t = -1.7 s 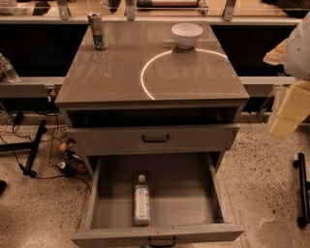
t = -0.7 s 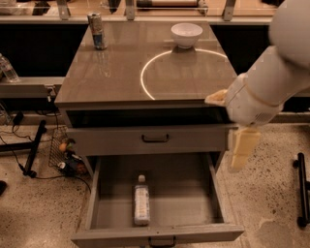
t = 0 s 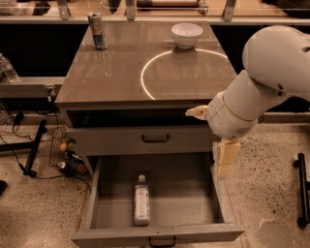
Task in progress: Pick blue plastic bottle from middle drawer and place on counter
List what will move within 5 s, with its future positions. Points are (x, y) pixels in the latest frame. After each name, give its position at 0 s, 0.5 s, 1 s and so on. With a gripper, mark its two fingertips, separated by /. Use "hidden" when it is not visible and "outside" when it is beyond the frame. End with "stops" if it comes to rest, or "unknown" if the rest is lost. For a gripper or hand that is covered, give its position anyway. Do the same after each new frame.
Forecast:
robot gripper: (186, 113)/(221, 178) (172, 121)/(209, 180) (154, 131)/(195, 181) (140, 144)/(184, 184) (137, 150)/(183, 187) (132, 158)/(181, 189) (129, 170)/(178, 189) (128, 179)/(177, 189) (127, 184)/(175, 191) (126, 191)/(172, 195) (124, 198)/(169, 198)

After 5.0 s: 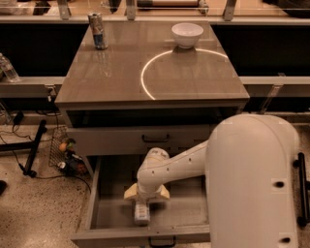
blue plastic bottle: (142, 202) (144, 202) (148, 199) (157, 193) (169, 183) (185, 181) (201, 180) (218, 176) (238, 167) (237, 149) (236, 131)
robot gripper: (124, 198)/(169, 198) (130, 201)/(162, 201) (138, 198)/(161, 198) (147, 191)/(167, 190) (157, 181)/(180, 179) (173, 180)/(197, 178) (189, 180)/(214, 176) (206, 176)/(233, 172) (224, 164)/(256, 162) (222, 146)/(254, 144) (221, 127)/(252, 125)

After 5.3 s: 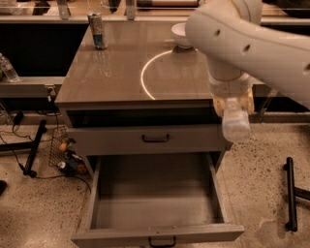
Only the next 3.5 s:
blue plastic bottle: (235, 119) (226, 88) (213, 71) (201, 74) (189, 77) (179, 80) (173, 81) (175, 81)
robot gripper: (219, 115)/(251, 112) (210, 83)/(241, 81) (198, 68)/(227, 67) (186, 72)/(214, 71) (174, 75)/(201, 74) (162, 75)/(192, 77) (149, 69)/(188, 79) (141, 64)/(200, 77)

